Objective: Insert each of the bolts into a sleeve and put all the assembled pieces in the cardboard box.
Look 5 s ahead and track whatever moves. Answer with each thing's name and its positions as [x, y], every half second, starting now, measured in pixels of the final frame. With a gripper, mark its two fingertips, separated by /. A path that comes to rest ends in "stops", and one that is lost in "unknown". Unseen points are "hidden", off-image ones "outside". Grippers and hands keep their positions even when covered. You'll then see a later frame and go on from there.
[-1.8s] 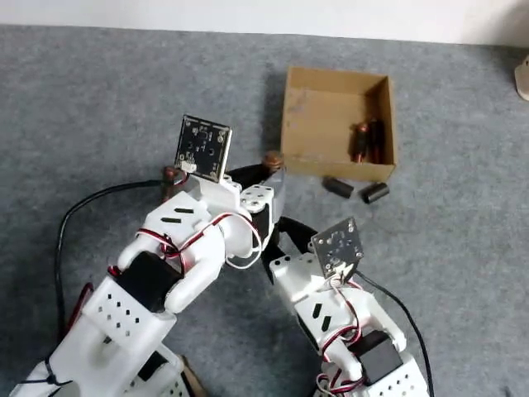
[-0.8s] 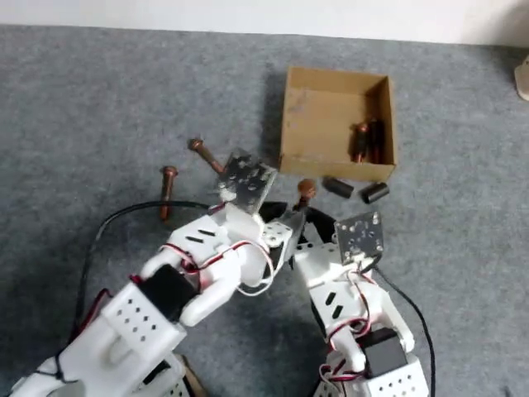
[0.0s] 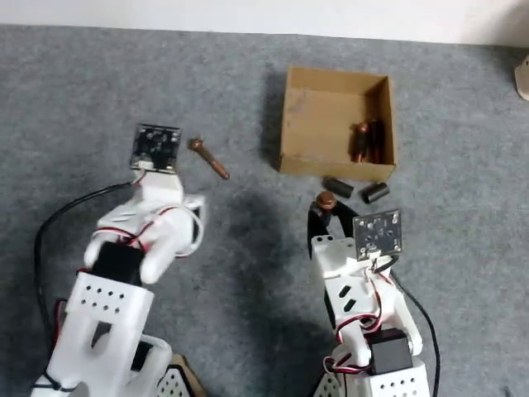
copper bolt: [325, 211] [339, 190] [341, 141] [351, 136] [344, 139] hidden [361, 141] stops
black sleeve: [324, 213] [338, 192] hidden hidden [340, 141] hidden hidden [362, 144] stops
left gripper: [172, 192]/[195, 197] [163, 199]/[181, 203] [164, 204]/[181, 207] stops
right gripper: [314, 208]/[335, 205] [328, 190]/[349, 189] [333, 141]/[351, 139] [344, 126]/[362, 127] [341, 130]/[368, 131] [349, 132]/[377, 139] [356, 146]/[384, 156] [368, 167]/[393, 180] [370, 176]/[394, 189] [369, 182]/[390, 198] [366, 182]/[385, 201]

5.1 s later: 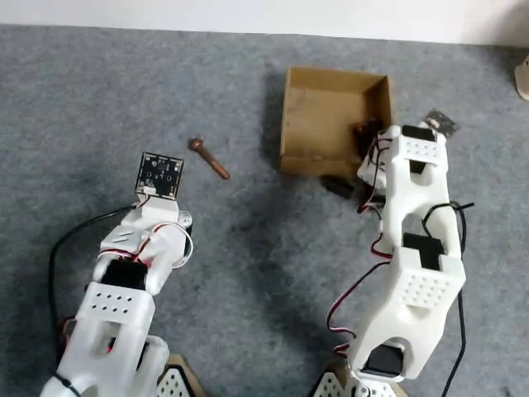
black sleeve: [374, 193] [374, 193] [373, 196] [326, 229] [312, 237] hidden [317, 182] [302, 196] [286, 208] [277, 214] [272, 217]
left gripper: [167, 205]/[183, 208] [167, 205]/[183, 208] [167, 205]/[183, 208] [142, 203]/[165, 203] [140, 197]/[164, 196] [149, 192]/[170, 193] [156, 187]/[174, 189] [158, 184]/[172, 185] [175, 173]/[185, 176] [204, 155]/[212, 161] [214, 146]/[221, 154]
right gripper: [365, 181]/[384, 202] [369, 182]/[380, 204] [369, 187]/[378, 206] [322, 220]/[332, 237] [304, 228]/[321, 234] [305, 214]/[323, 215] [307, 191]/[326, 190] [292, 197]/[310, 192] [277, 210]/[294, 202] [268, 216]/[285, 207] [263, 219]/[280, 210]

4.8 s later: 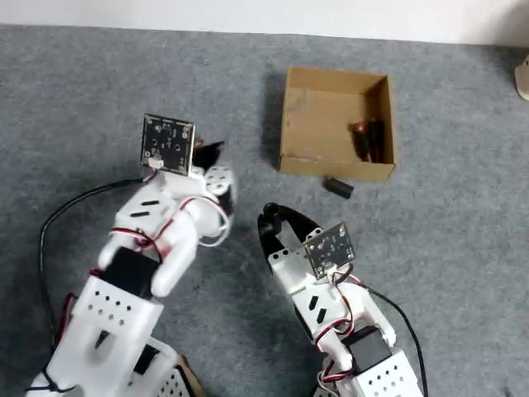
copper bolt: hidden hidden hidden [176, 168] [176, 168] [174, 170] [170, 174] [175, 176] [199, 174] [224, 175] [250, 176]
left gripper: [222, 144]/[227, 152] [202, 150]/[211, 156] [182, 155]/[194, 159] [166, 160]/[183, 163] [169, 161]/[185, 165] [168, 162]/[182, 165] [164, 165]/[177, 167] [169, 165]/[182, 166] [192, 161]/[205, 161] [216, 163]/[229, 161] [241, 165]/[253, 161]

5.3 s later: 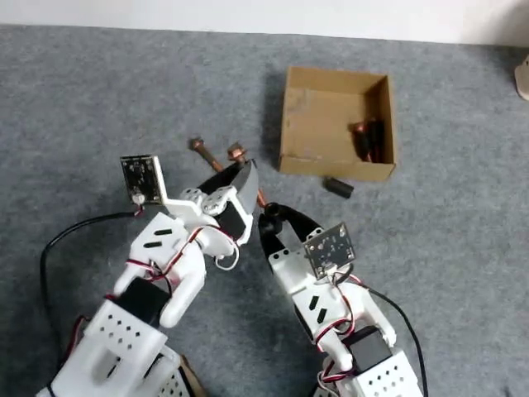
copper bolt: [250, 175] [263, 183] [268, 193] [268, 191] [265, 187] [264, 196] [268, 207] [274, 216] [295, 203] [320, 184] [343, 164]
black sleeve: [273, 217] [274, 219] [274, 220] [274, 220] [269, 227] [268, 227] [273, 225] [275, 222] [295, 206] [320, 187] [341, 171]
left gripper: [240, 164]/[252, 160] [252, 172]/[267, 170] [257, 180]/[271, 180] [256, 178]/[271, 178] [255, 171]/[271, 171] [255, 180]/[270, 181] [258, 194]/[275, 195] [247, 199]/[291, 214] [223, 203]/[267, 217] [197, 208]/[233, 216] [175, 215]/[205, 218]
right gripper: [264, 219]/[281, 210] [264, 220]/[282, 211] [264, 220]/[282, 211] [264, 220]/[282, 211] [259, 227]/[276, 217] [258, 227]/[275, 218] [264, 222]/[281, 213] [265, 220]/[284, 211] [285, 206]/[305, 198] [310, 187]/[330, 182] [332, 166]/[352, 163]

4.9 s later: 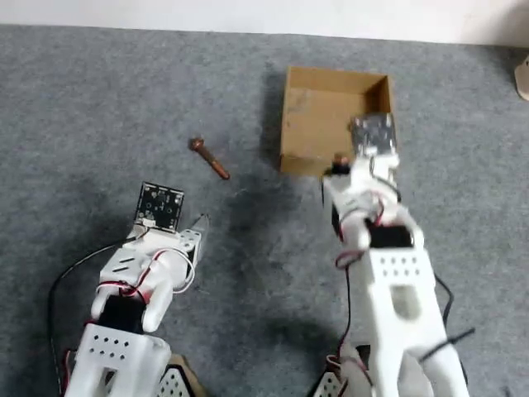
copper bolt: [341, 170] [351, 141] [353, 135] hidden hidden hidden [348, 142] stops
black sleeve: [341, 171] hidden hidden hidden hidden hidden hidden hidden [348, 143] stops
left gripper: [175, 213]/[206, 215] [176, 223]/[203, 229] stops
right gripper: [330, 173]/[350, 169] [342, 140]/[361, 139] [341, 136]/[361, 135] [337, 146]/[361, 140] [336, 166]/[361, 150] [332, 194]/[354, 170] [329, 200]/[349, 175] [328, 201]/[346, 177] [331, 198]/[344, 178] [331, 197]/[343, 180] [330, 198]/[343, 183]

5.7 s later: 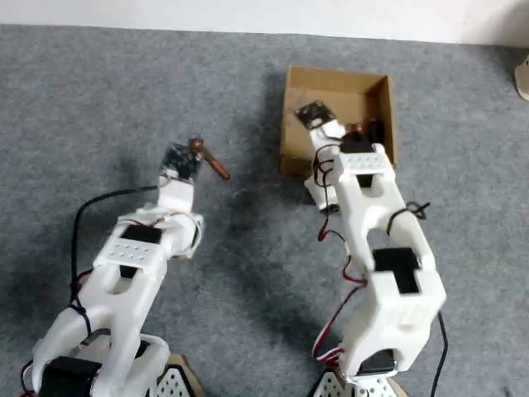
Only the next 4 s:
copper bolt: [208, 158] [208, 158] [208, 158] [208, 158] [208, 158] [200, 166] [205, 170] [212, 176] [217, 182]
black sleeve: hidden hidden hidden hidden hidden hidden [311, 230] [305, 230] [298, 230]
left gripper: [171, 223]/[197, 229] [176, 203]/[201, 201] [181, 183]/[204, 174] [187, 169]/[208, 155] [196, 164]/[210, 152] [191, 165]/[203, 157] [197, 165]/[210, 160] [204, 167]/[217, 165] [211, 170]/[223, 170]
right gripper: [328, 199]/[342, 187] [321, 211]/[336, 201] [314, 222]/[331, 215] [307, 231]/[324, 225] [301, 236]/[318, 228] [301, 236]/[318, 228] [301, 231]/[320, 224] [295, 230]/[314, 223] [288, 230]/[307, 222]

